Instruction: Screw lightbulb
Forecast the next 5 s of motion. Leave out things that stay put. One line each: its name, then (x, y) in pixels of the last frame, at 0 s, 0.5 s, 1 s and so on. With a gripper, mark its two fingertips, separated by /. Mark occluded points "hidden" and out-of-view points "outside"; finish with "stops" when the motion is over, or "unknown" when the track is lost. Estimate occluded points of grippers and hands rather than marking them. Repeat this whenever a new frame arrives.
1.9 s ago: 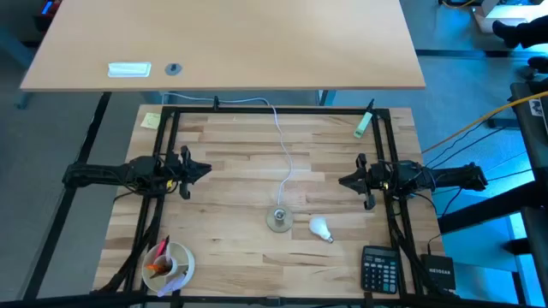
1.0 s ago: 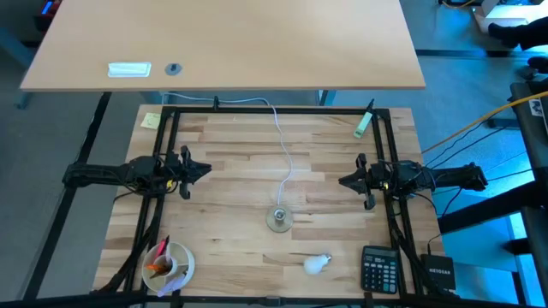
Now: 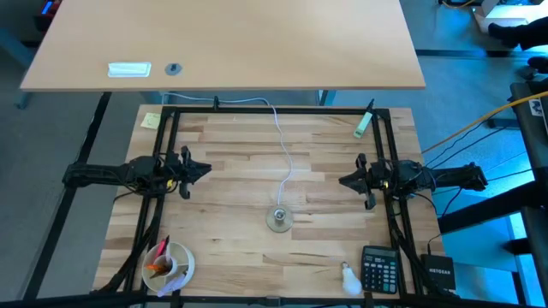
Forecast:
white lightbulb: (350, 281) (346, 280) (333, 278) (323, 271) (318, 263) (314, 249) (309, 241) (306, 245) (303, 246) (300, 243) (293, 232)
robot's left gripper: (212, 167)/(212, 169) (205, 158)/(204, 160) (226, 170)/(226, 172) (241, 195)/(240, 198) (249, 214)/(248, 216) (252, 226)/(251, 228) (252, 226)/(251, 229) (252, 226)/(251, 228) (252, 226)/(251, 228) (252, 225)/(251, 228) (255, 215)/(253, 226)
robot's right gripper: (339, 182)/(339, 181) (347, 162)/(347, 162) (321, 187)/(321, 186) (317, 242)/(317, 241) (334, 256)/(331, 244) (330, 259)/(328, 247) (324, 257)/(325, 246) (314, 261)/(320, 248) (312, 253)/(314, 243) (308, 248)/(309, 243) (304, 241)/(305, 235)

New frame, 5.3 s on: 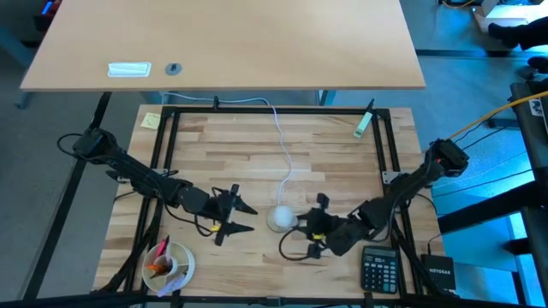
white lightbulb: (287, 218) (270, 213) (268, 216) (268, 218) (268, 219) (268, 219) (268, 218) (268, 218) (268, 217) (268, 217) (262, 214)
robot's left gripper: (258, 214)/(254, 229) (258, 218)/(253, 234) (253, 210)/(250, 226) (254, 206)/(251, 222) (259, 205)/(256, 223) (265, 210)/(262, 227) stops
robot's right gripper: (291, 224)/(293, 218) (268, 219)/(269, 213) (274, 224)/(274, 217) (273, 227)/(274, 221) (274, 226)/(275, 220) (275, 226)/(276, 220) (275, 226)/(276, 220) (275, 225)/(276, 220) (274, 224)/(275, 218) (274, 224)/(275, 218) (279, 225)/(280, 214)

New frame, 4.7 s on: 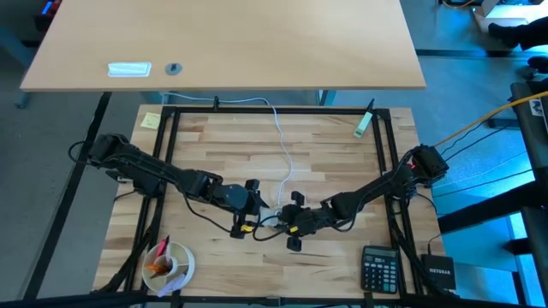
white lightbulb: (268, 217) (258, 212) (255, 211) (253, 208) (250, 209) (252, 213) (253, 216) (259, 213) (259, 211) (261, 210) (263, 208)
robot's left gripper: (268, 210)/(264, 226) (263, 203)/(260, 219) (258, 202)/(257, 218) (256, 199)/(256, 215) (251, 199)/(251, 215) (257, 206)/(256, 222) (261, 206)/(259, 223) (269, 202)/(268, 219) (267, 202)/(265, 219) (271, 201)/(271, 216) (268, 198)/(269, 214)
robot's right gripper: (274, 224)/(275, 218) (291, 224)/(293, 209) (289, 224)/(290, 209) (276, 222)/(277, 208) (287, 222)/(287, 209) (272, 220)/(272, 212) (269, 219)/(269, 218) (267, 214)/(268, 213) (276, 212)/(276, 210) (294, 218)/(294, 211) (288, 219)/(286, 205)

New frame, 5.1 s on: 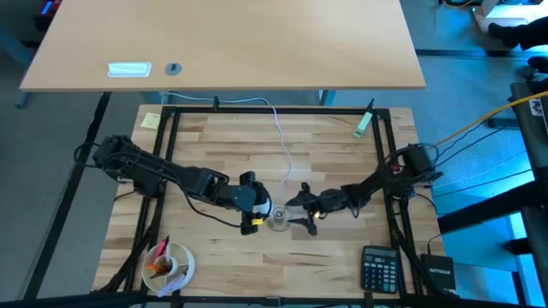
white lightbulb: (264, 208) (266, 206) (270, 203) (273, 201) (275, 202) (278, 205) (280, 213) (279, 216) stops
round lamp socket with white cord: (278, 219) (278, 216) (277, 213) (276, 211) (276, 211) (278, 217) (283, 231) (283, 232) (282, 229) stops
robot's left gripper: (268, 198)/(269, 214) (270, 197)/(271, 213) (273, 189)/(280, 203) (275, 188)/(283, 200) (276, 191)/(283, 204) (277, 195)/(282, 208) (284, 205)/(287, 220) (291, 222)/(287, 238) (292, 229)/(285, 245) (285, 213)/(282, 229) (284, 210)/(282, 226)
robot's right gripper: (286, 221)/(285, 207) (273, 224)/(272, 211) (272, 212)/(273, 204) (272, 210)/(274, 201) (271, 210)/(272, 202) (272, 216)/(272, 207) (274, 229)/(272, 221) (284, 249)/(279, 241) (283, 256)/(278, 248) (276, 231)/(275, 221) (271, 226)/(271, 217)

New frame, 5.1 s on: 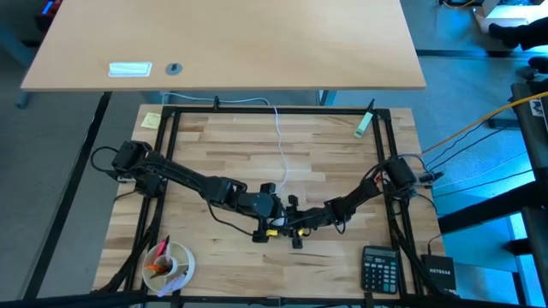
robot's left gripper: (284, 210)/(282, 226) (285, 207)/(283, 226) (285, 204)/(283, 224) (277, 194)/(283, 212) (274, 195)/(282, 213) (260, 196)/(264, 216) (261, 188)/(268, 207) (275, 193)/(282, 212) (276, 196)/(282, 214) (277, 198)/(281, 213) (278, 205)/(278, 220)

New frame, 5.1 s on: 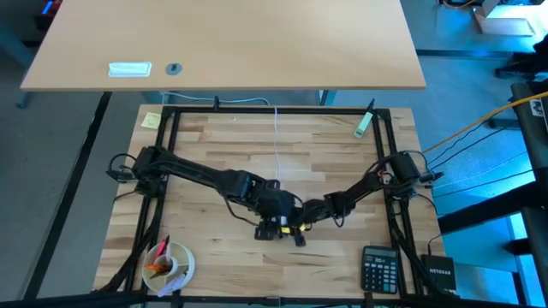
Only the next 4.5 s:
white lightbulb: (281, 221) (284, 241) (282, 239) (280, 236) (277, 231) hidden hidden hidden hidden (275, 217)
round lamp socket with white cord: (282, 228) (289, 258) (286, 256) (282, 253) (278, 246) hidden hidden hidden hidden (278, 225)
robot's left gripper: (279, 208)/(277, 223) (288, 229)/(280, 244) (290, 233)/(280, 248) (284, 224)/(274, 241) (274, 211)/(266, 229) (258, 196)/(259, 216) (265, 190)/(269, 209) (271, 191)/(275, 209) (271, 192)/(274, 208) (272, 203)/(271, 218)
robot's right gripper: (272, 231)/(270, 222) (286, 260)/(279, 253) (291, 266)/(282, 260) (283, 259)/(276, 252) (276, 250)/(271, 241) (269, 218)/(269, 209) (269, 213)/(270, 204) (269, 212)/(270, 203) (269, 212)/(270, 203) (270, 227)/(269, 218)

